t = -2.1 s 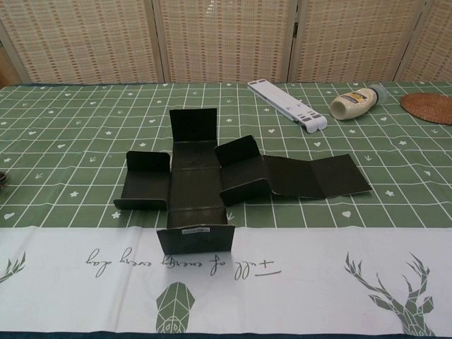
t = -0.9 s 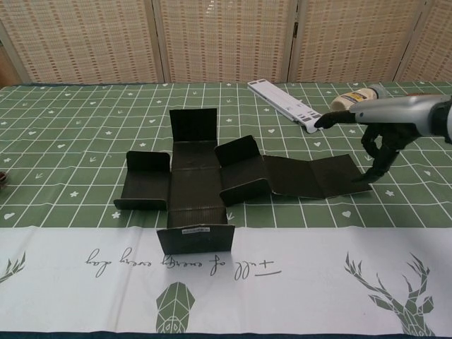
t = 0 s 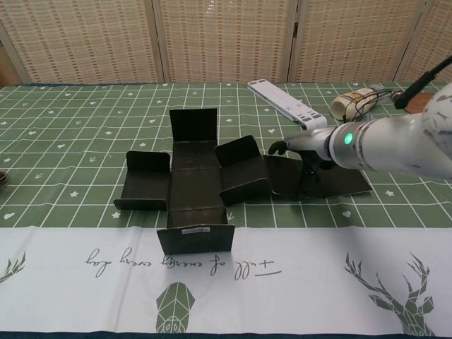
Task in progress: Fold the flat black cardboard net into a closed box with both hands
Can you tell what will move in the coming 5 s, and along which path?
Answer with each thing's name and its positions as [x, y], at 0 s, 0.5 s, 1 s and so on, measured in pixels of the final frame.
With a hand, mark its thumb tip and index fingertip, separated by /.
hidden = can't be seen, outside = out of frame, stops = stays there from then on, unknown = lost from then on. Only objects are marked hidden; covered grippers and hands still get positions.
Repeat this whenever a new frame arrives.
black cardboard box: [219, 182] [219, 182] [215, 180] [211, 178] [209, 175] [212, 172] [215, 173] [217, 175] [221, 182] [222, 193] [222, 204]
left robot hand: outside outside [9, 128]/[25, 89] [64, 164]/[89, 95] [97, 179]/[125, 108] [101, 188]/[131, 122] [113, 194]/[139, 127] [134, 199]/[158, 126] [157, 201]/[180, 123] [169, 209]/[191, 129] [172, 220]/[197, 143]
right robot hand: [291, 198]/[270, 152] [286, 197]/[268, 150] [279, 192]/[264, 147] [272, 186]/[256, 138] [273, 179]/[251, 127] [279, 176]/[254, 121] [280, 176]/[254, 120] [279, 179]/[251, 123] [277, 183]/[243, 132] [274, 186]/[229, 140] [275, 187]/[220, 145]

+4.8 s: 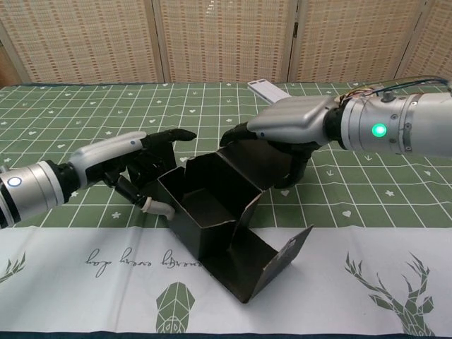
black cardboard box: [222, 201] [223, 209] [220, 213] [217, 211] [215, 207] [208, 195] [178, 155] [151, 109] [143, 86] [141, 86] [147, 110]
left robot hand: [172, 215]/[196, 136] [171, 228]/[198, 153] [172, 239]/[197, 164] [175, 244]/[195, 175] [179, 243]/[194, 180] [177, 225]/[189, 168] [148, 182]/[159, 138] [121, 109]/[133, 92] [117, 74]/[127, 71] [112, 73]/[124, 71] [123, 115]/[133, 92]
right robot hand: [275, 186]/[221, 144] [275, 187]/[216, 147] [269, 188]/[205, 150] [262, 183]/[195, 149] [256, 174]/[190, 141] [251, 171]/[186, 124] [288, 113]/[239, 39] [315, 113]/[280, 33] [278, 127]/[259, 18] [245, 113]/[244, 0] [221, 111]/[206, 9]

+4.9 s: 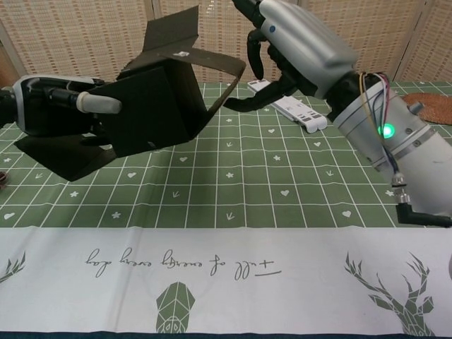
black cardboard box: [145, 105] [157, 129] [172, 164] [177, 180] [181, 188] [183, 190] [185, 191] [186, 192] [189, 195] [192, 196] [193, 198]
left robot hand: [119, 107]/[130, 88] [136, 148]/[146, 110] [153, 200]/[167, 146] [157, 217]/[172, 162] [159, 225]/[175, 168] [160, 227]/[176, 168] [162, 227]/[177, 168] [164, 228]/[180, 169] [167, 231]/[183, 172] [168, 233]/[185, 173] [170, 236]/[188, 176]
right robot hand: [225, 103]/[217, 0] [209, 141]/[165, 47] [225, 186]/[169, 116] [225, 202]/[167, 139] [221, 210]/[161, 151] [218, 212]/[158, 158] [219, 215]/[160, 168] [222, 218]/[162, 176] [225, 223]/[166, 186] [225, 228]/[184, 196] [227, 233]/[196, 209]

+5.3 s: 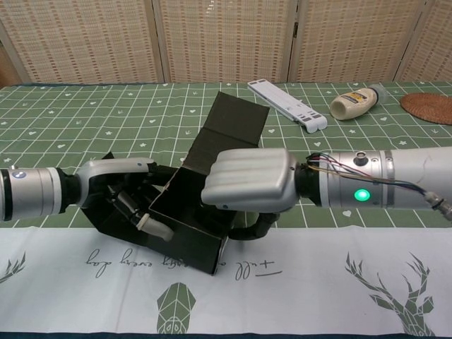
black cardboard box: [195, 199] [194, 191] [195, 182] [194, 180] [188, 178] [168, 176] [161, 178] [157, 179] [168, 158] [206, 110] [225, 87]
left robot hand: [172, 237]/[189, 177] [176, 224]/[189, 169] [174, 212]/[184, 154] [155, 204]/[173, 139] [124, 187]/[146, 118] [112, 184]/[134, 116] [107, 179]/[129, 112] [97, 173]/[117, 108] [82, 155]/[95, 87] [71, 126]/[68, 51] [91, 111]/[83, 23]
right robot hand: [229, 234]/[198, 210] [230, 217]/[197, 191] [258, 197]/[189, 144] [281, 195]/[225, 131] [287, 214]/[240, 156] [246, 204]/[211, 143] [222, 209]/[200, 144] [197, 216]/[190, 149] [195, 196]/[200, 137] [226, 147]/[244, 105] [241, 122]/[266, 92]

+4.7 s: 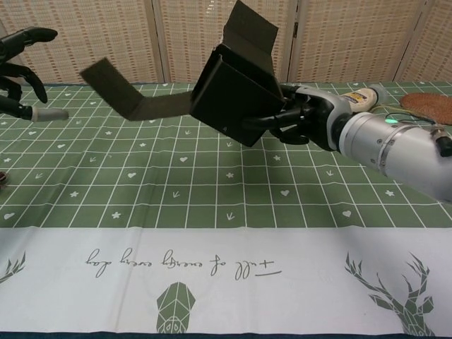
black cardboard box: [225, 88] [225, 87] [222, 105] [221, 117] [211, 131] [201, 144] [199, 161] [201, 171] [202, 174] stops
left robot hand: [68, 114]/[56, 35] [107, 109]/[100, 15] [150, 107]/[154, 2] [174, 120]/[199, 28] [170, 151]/[198, 87] [166, 180]/[199, 137] [168, 201]/[201, 152] [169, 222]/[204, 172] [170, 232]/[203, 186] [170, 234]/[200, 191] [170, 236]/[199, 194]
right robot hand: [242, 124]/[266, 89] [241, 121]/[266, 93] [236, 144]/[258, 107] [230, 155]/[249, 112] [223, 168]/[238, 119] [217, 180]/[228, 127] [217, 193]/[224, 141] [222, 207]/[226, 153] [225, 215]/[228, 158] stops

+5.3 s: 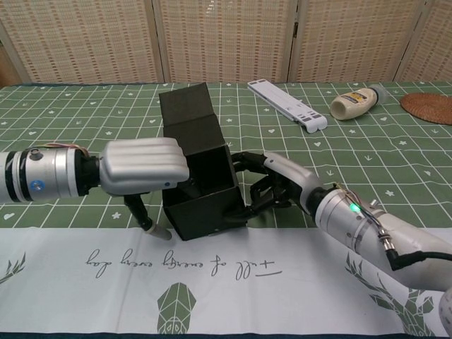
black cardboard box: [201, 176] [206, 169] [213, 157] [220, 148] [207, 149] [191, 171] [190, 170] [182, 173] stops
left robot hand: [170, 237]/[198, 196] [166, 229]/[195, 187] [158, 217]/[190, 172] [154, 205]/[192, 152] [147, 193]/[198, 113] [131, 184]/[167, 100] [126, 188]/[159, 102] [119, 191]/[146, 114] [121, 199]/[139, 136] [131, 212]/[142, 151] [151, 215]/[157, 155]
right robot hand: [224, 217]/[227, 158] [227, 211]/[232, 154] [232, 201]/[241, 146] [237, 196]/[246, 144] [225, 194]/[235, 145] [215, 213]/[223, 152] [222, 234]/[228, 169] [234, 216]/[228, 140] [263, 145]/[251, 63] [280, 113]/[270, 33] [289, 122]/[278, 44]

